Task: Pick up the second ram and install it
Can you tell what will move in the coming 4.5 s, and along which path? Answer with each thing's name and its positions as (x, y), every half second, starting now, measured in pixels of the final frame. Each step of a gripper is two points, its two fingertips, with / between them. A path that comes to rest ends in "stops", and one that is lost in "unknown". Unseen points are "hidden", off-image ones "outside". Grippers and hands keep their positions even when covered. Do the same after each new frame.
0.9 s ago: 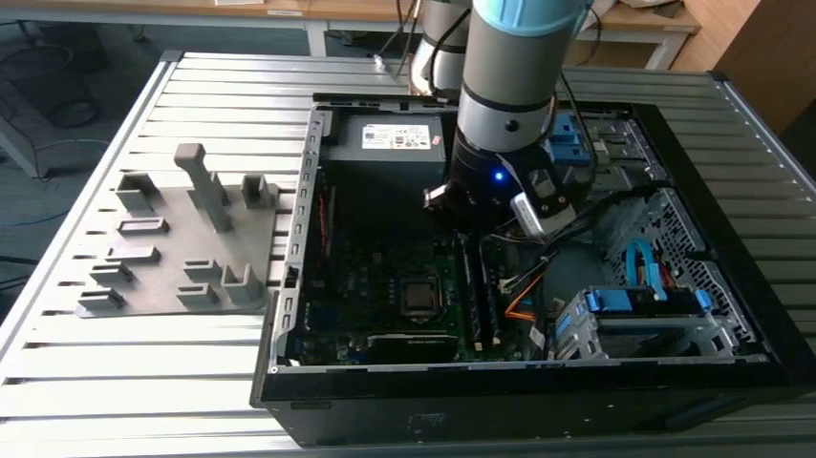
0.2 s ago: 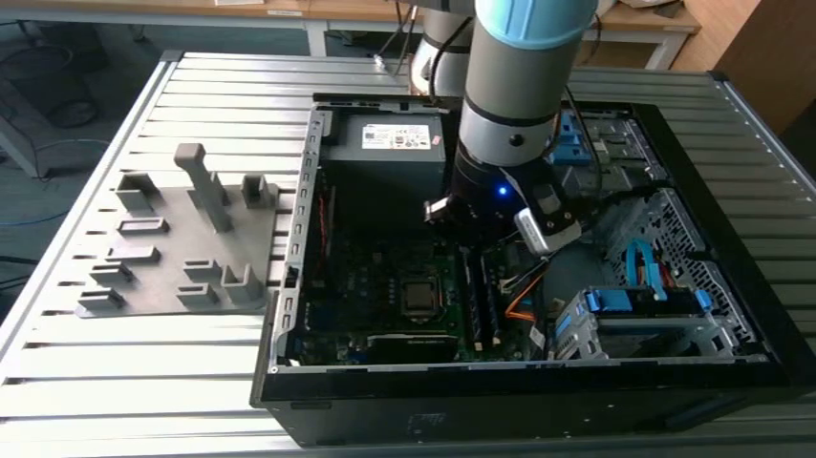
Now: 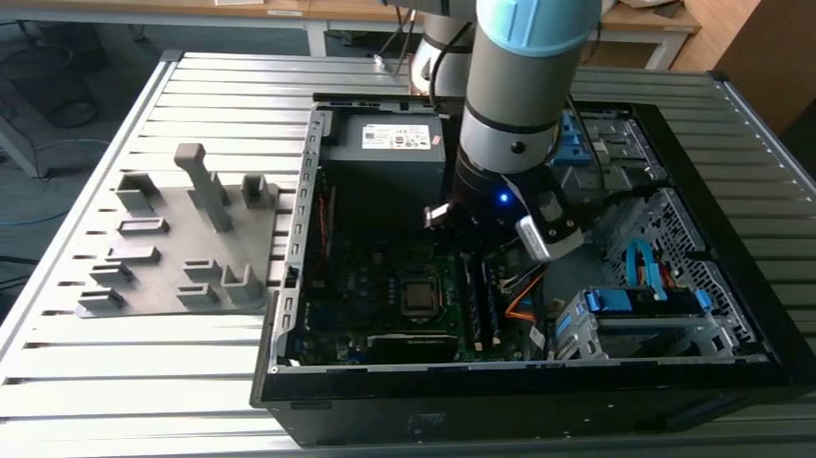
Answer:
gripper: (473, 267)/(473, 267) (475, 283)/(475, 283) (477, 298)/(477, 298) (477, 305)/(477, 306) (477, 308)/(476, 308) (476, 309)/(476, 309) (479, 303)/(478, 303) (479, 293)/(478, 293) (476, 277)/(476, 277) (475, 268)/(475, 268)

